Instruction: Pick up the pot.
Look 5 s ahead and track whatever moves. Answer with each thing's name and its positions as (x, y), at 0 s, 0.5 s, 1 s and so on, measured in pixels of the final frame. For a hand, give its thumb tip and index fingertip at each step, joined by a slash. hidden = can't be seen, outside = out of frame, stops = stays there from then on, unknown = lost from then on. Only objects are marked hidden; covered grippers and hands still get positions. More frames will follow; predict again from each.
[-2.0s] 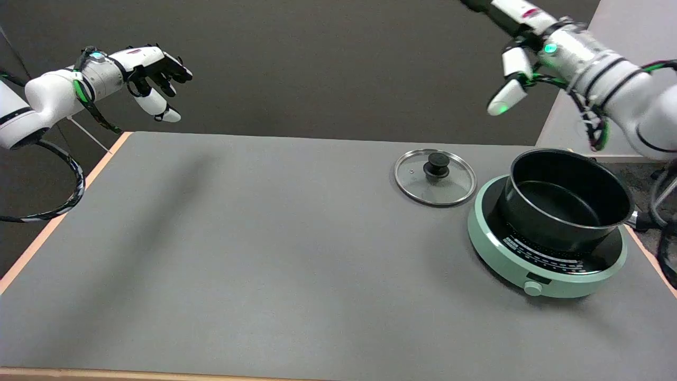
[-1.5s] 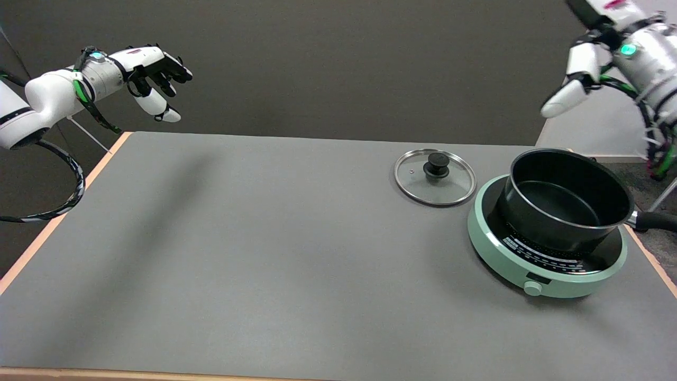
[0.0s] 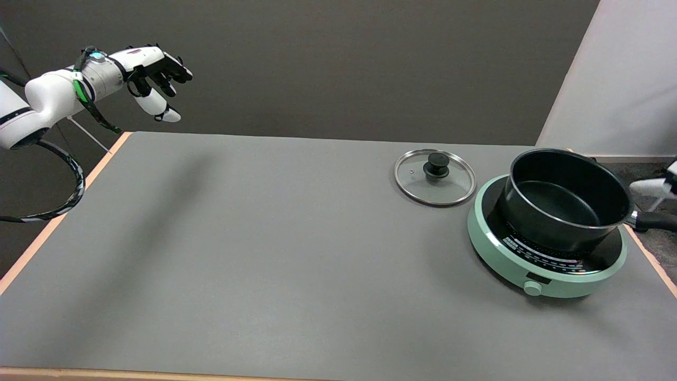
right robot hand: (633, 187)/(676, 138) (625, 235)/(665, 332) (630, 270)/(674, 379) (627, 276)/(674, 378) (620, 258)/(666, 371) (621, 250)/(676, 355) (645, 255)/(676, 259) (653, 250)/(676, 201) (644, 261)/(676, 153) (645, 272)/(670, 158) (644, 270)/(665, 156)

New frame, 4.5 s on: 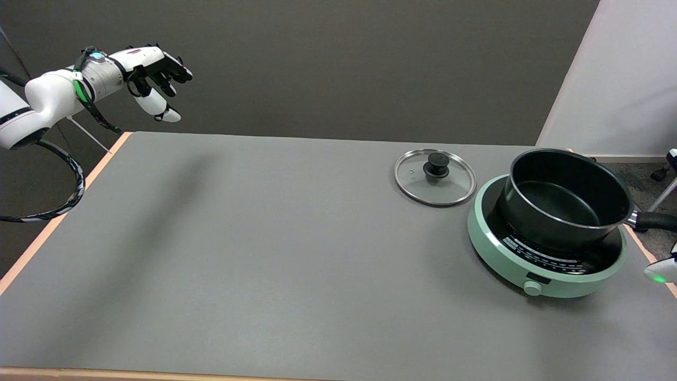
right robot hand: (645, 272)/(670, 158) (644, 270)/(665, 156) (642, 269)/(661, 155) (641, 267)/(661, 152) (638, 270)/(657, 154) (635, 275)/(652, 162) (635, 271)/(643, 173) (635, 267)/(635, 184) (635, 265)/(631, 195) (638, 262)/(636, 212) (641, 261)/(644, 218)

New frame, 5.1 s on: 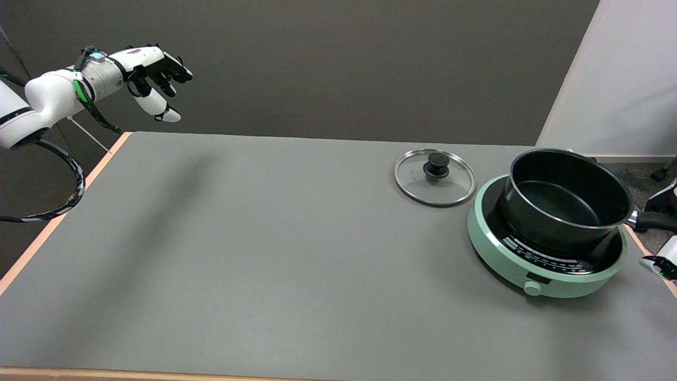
black saucepan with handle: (568, 201) (568, 201) (568, 201) (569, 201) (569, 201) (569, 202) (570, 200) (566, 198) (562, 196) (560, 193) (561, 189)
right robot hand: (642, 261)/(645, 219) (640, 258)/(647, 220) (639, 254)/(650, 220) (639, 251)/(650, 219) (641, 250)/(648, 218) (640, 258)/(646, 222) (641, 267)/(642, 228) (640, 262)/(641, 228) (636, 259)/(638, 226) (632, 251)/(637, 224) (630, 240)/(636, 221)

